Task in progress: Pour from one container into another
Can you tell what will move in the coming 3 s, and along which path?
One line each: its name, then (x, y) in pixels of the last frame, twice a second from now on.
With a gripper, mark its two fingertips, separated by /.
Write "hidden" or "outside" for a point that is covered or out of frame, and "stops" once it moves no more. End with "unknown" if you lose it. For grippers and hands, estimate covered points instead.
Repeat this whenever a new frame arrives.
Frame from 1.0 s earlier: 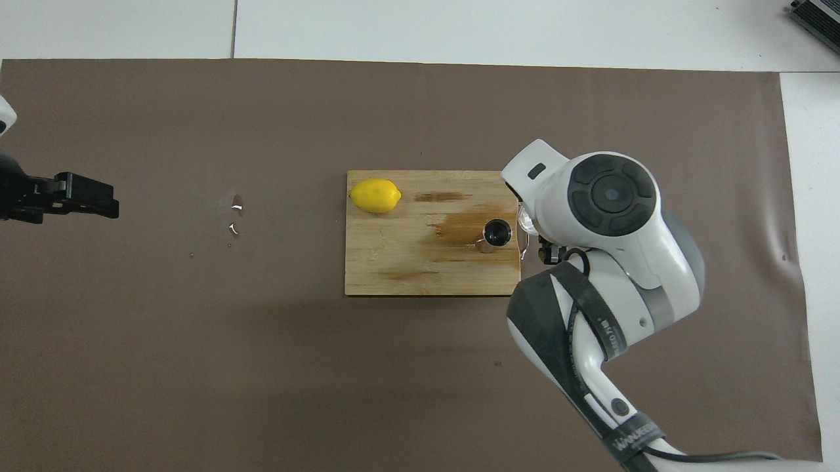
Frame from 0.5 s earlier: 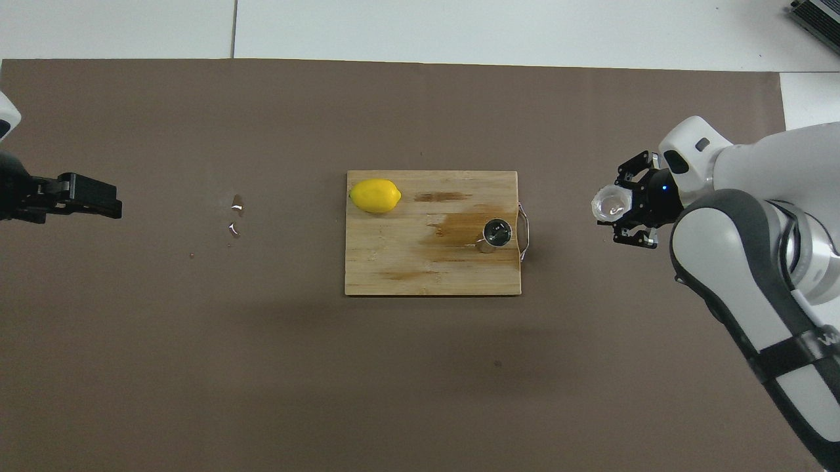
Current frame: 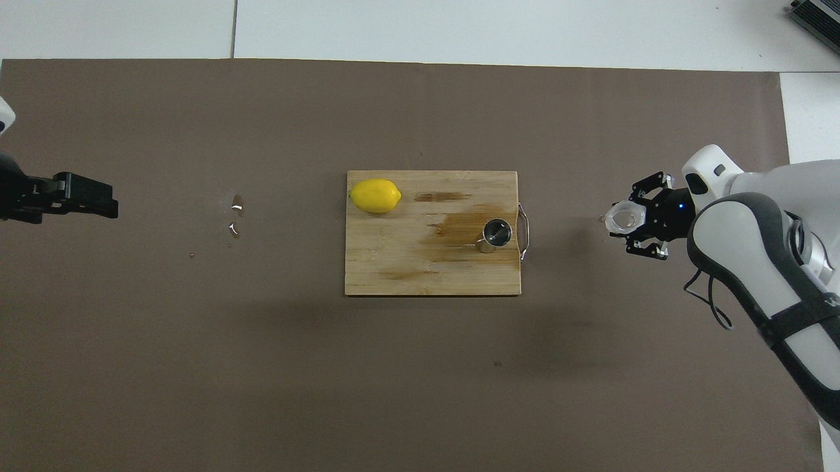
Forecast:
robot's left gripper: (110, 209)/(37, 214) (120, 212)/(48, 217) (122, 219)/(51, 224) (121, 223)/(49, 223) stops
robot's right gripper: (616, 209)/(614, 234) (617, 216)/(618, 240) (618, 201)/(618, 244) (647, 203)/(639, 251) (665, 222)/(634, 256) (713, 249)/(657, 258) (793, 242)/(724, 239)

